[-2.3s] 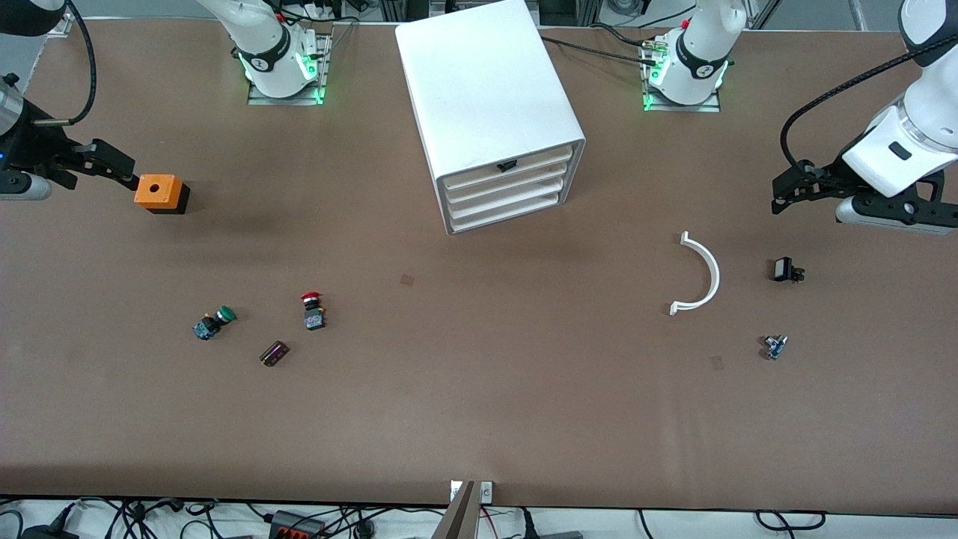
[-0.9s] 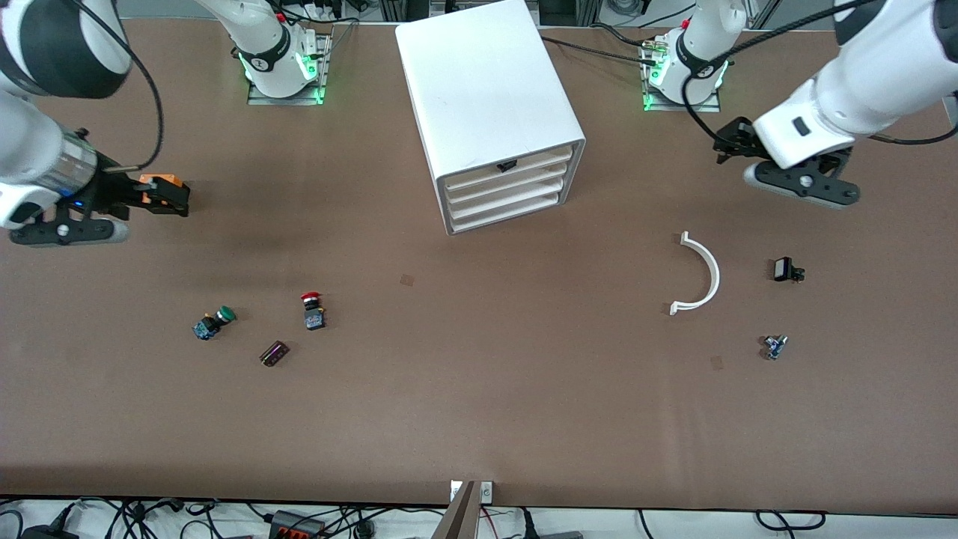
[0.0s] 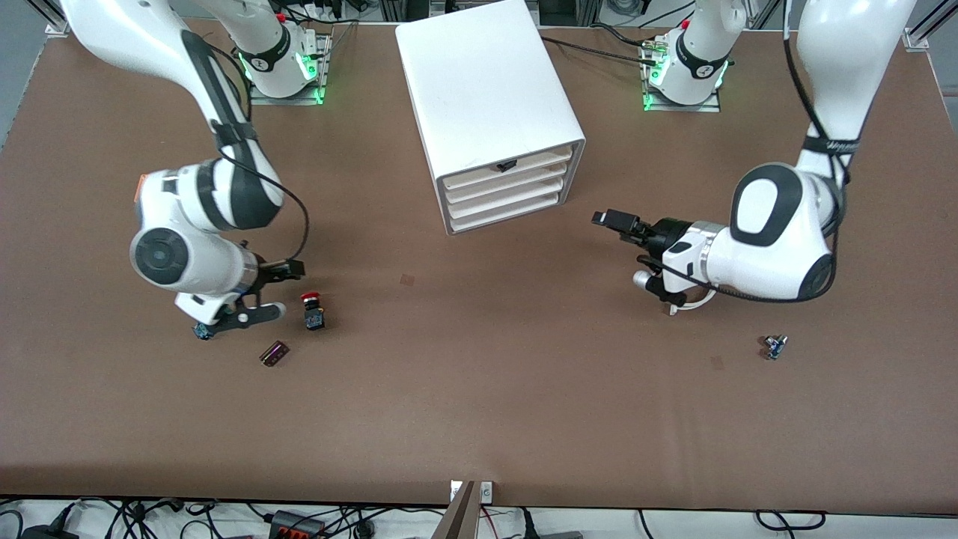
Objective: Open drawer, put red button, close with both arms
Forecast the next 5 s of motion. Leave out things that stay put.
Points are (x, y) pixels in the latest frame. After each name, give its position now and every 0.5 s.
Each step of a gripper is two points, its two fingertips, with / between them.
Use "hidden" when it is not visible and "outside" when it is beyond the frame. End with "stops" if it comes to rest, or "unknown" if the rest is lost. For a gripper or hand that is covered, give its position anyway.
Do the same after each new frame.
red push button: (313, 310) (313, 310) (313, 310) (313, 310) (313, 310) (312, 311) (343, 301) (418, 275) hidden hidden hidden
white drawer: (497, 138) (497, 138) (497, 138) (497, 138) (499, 146) (507, 173) (512, 192) stops
robot's left gripper: (593, 218)/(619, 234) (563, 218)/(577, 238) (523, 180)/(530, 203) (515, 170)/(516, 175) (519, 177)/(519, 179) (532, 215)/(532, 217) (535, 228)/(537, 238) (551, 229)/(562, 236) (579, 236)/(605, 240) (626, 258)/(663, 258) (656, 275)/(698, 270)
robot's right gripper: (252, 284)/(295, 275) (281, 303)/(321, 294) (295, 311)/(333, 301) (296, 316)/(332, 306) (307, 319)/(323, 315) (289, 323)/(308, 318) (333, 323)/(353, 315) (423, 294)/(442, 285) (473, 271)/(492, 262) (487, 258)/(506, 251) (504, 243)/(523, 238)

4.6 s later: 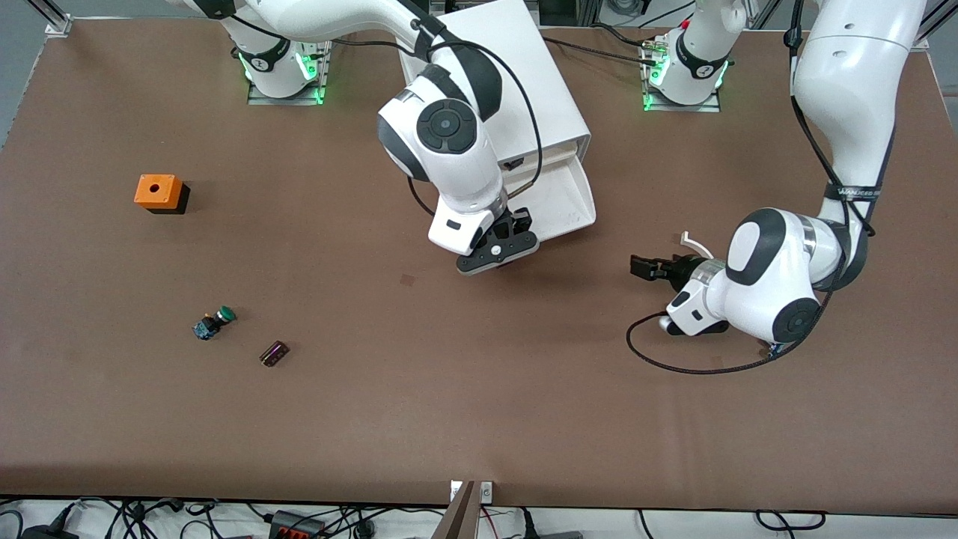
red push button: hidden hidden hidden hidden hidden (519, 220) (519, 220) (516, 212) (512, 199) hidden hidden
white drawer: (516, 193) (516, 193) (516, 193) (516, 193) (516, 193) (516, 193) (516, 193) (513, 184) (508, 168) (502, 148) (498, 138)
robot's left gripper: (632, 259)/(670, 259) (660, 279)/(701, 274) (655, 277)/(694, 272) (655, 277)/(695, 271) (655, 277)/(695, 272) (633, 277)/(673, 271) (563, 274)/(601, 264) (521, 251)/(559, 239) (508, 235)/(545, 221) (502, 208)/(540, 196) (500, 198)/(538, 186)
robot's right gripper: (489, 256)/(509, 249) (506, 242)/(525, 236) (512, 235)/(531, 230) (513, 230)/(531, 225) (499, 231)/(542, 220) (426, 274)/(477, 270) (279, 306)/(334, 307) (190, 305)/(246, 304) (98, 282)/(155, 283) (69, 237)/(129, 240) (84, 210)/(142, 212)

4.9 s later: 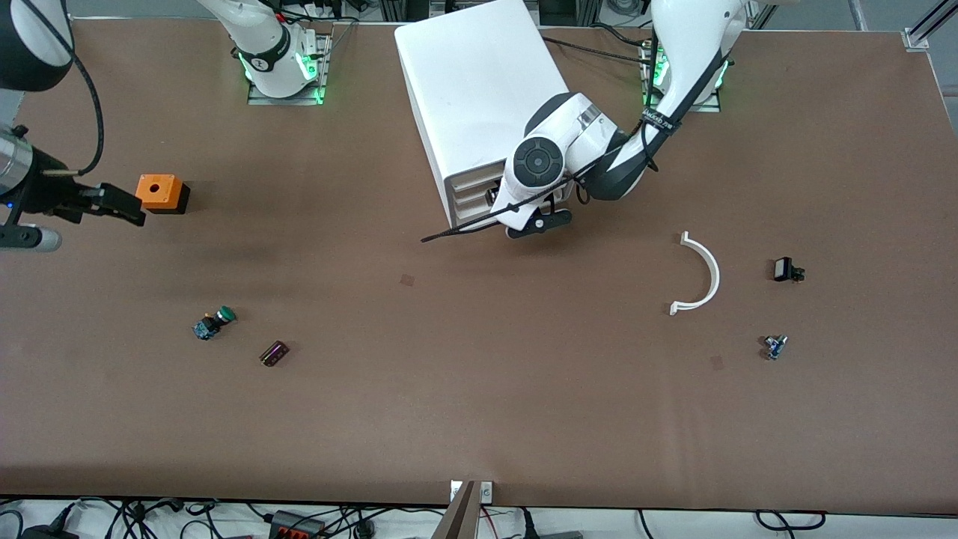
robot's left gripper: (500, 198)/(538, 186) (511, 216)/(551, 202) (619, 263)/(667, 255) (738, 236)/(794, 241) (792, 212)/(852, 222) (781, 201)/(843, 212) stops
robot's right gripper: (82, 218)/(140, 221) (81, 193)/(139, 196) (78, 196)/(136, 200) (79, 197)/(136, 200) (72, 196)/(130, 200) (72, 195)/(130, 197) stops

